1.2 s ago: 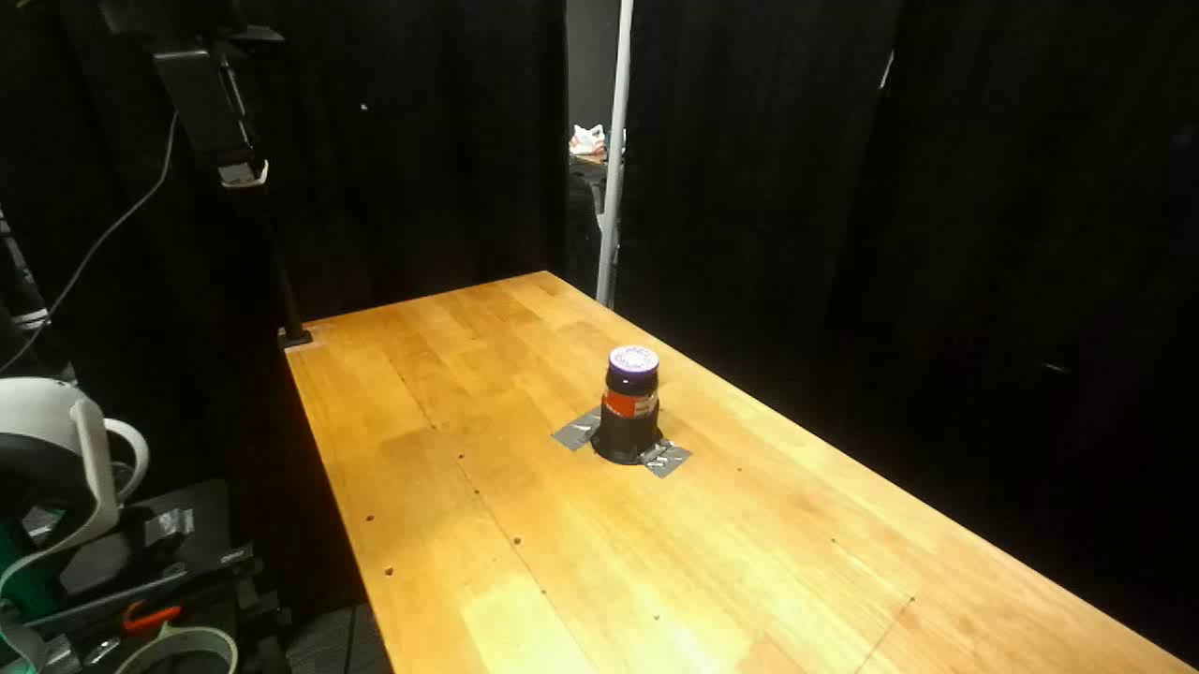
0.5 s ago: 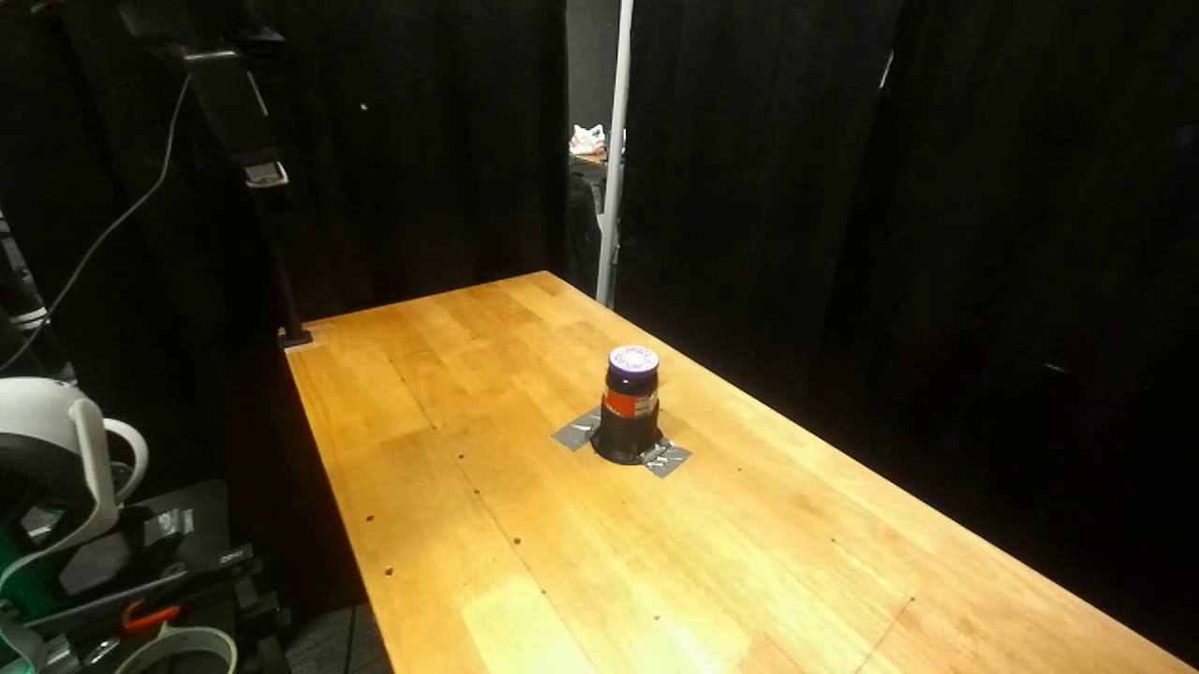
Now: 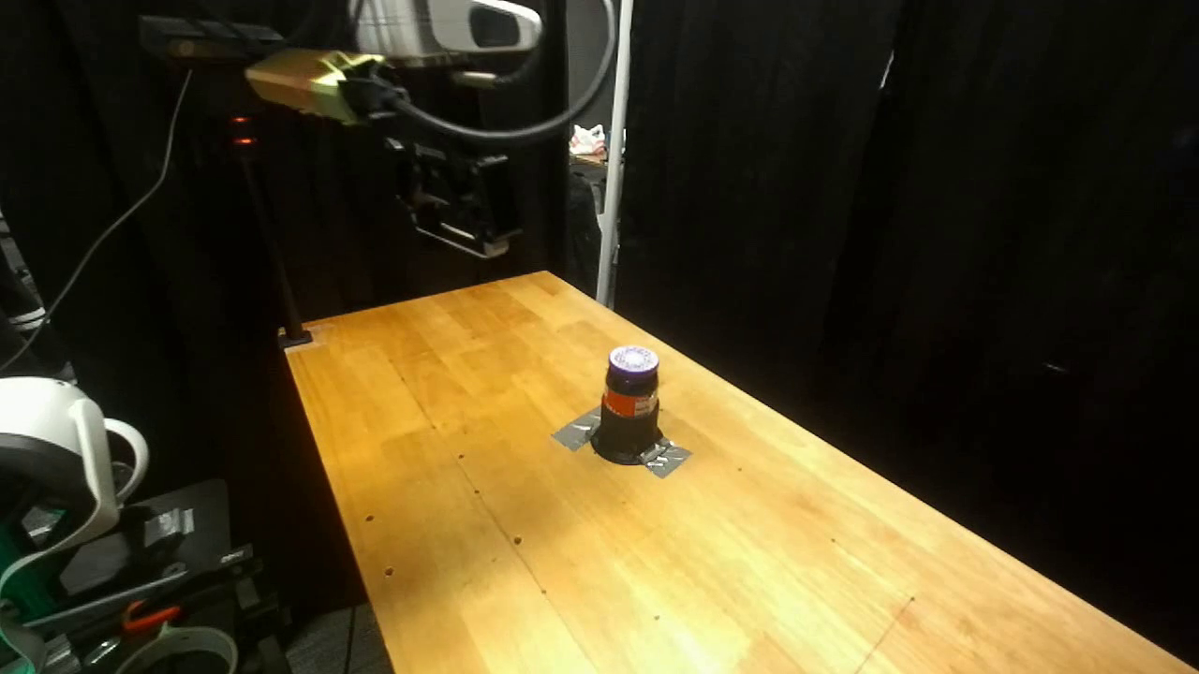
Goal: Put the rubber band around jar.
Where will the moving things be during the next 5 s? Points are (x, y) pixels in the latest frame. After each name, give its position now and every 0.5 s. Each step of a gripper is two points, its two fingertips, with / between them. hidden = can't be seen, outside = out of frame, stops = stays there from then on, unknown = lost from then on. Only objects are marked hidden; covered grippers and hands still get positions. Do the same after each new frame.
thin rubber band: (453, 241) (564, 288) (630, 326) (658, 344) (642, 349) (637, 352) (632, 357) (624, 364) (613, 372) (622, 382) (620, 392)
gripper: (494, 275)/(439, 249) (595, 321)/(541, 288) (660, 362)/(608, 332) (683, 372)/(633, 344) (664, 377)/(615, 347) (658, 387)/(609, 357) (655, 389)/(607, 362) (644, 400)/(595, 374) (624, 408)/(575, 380) (618, 412)/(597, 400) (595, 418)/(588, 415)

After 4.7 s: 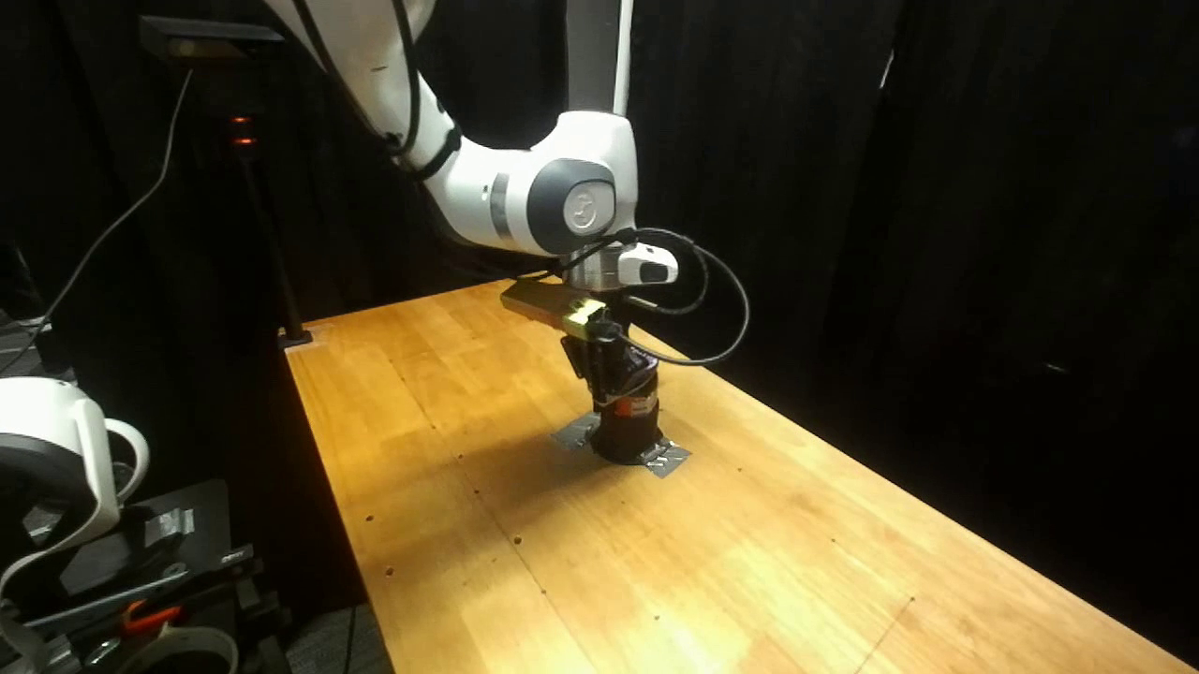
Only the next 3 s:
gripper: (608, 413)/(600, 408) (589, 421)/(581, 417) (625, 364)/(617, 361) (587, 335)/(581, 332) (558, 429)/(539, 424) (554, 464)/(508, 455) (565, 339)/(520, 341)

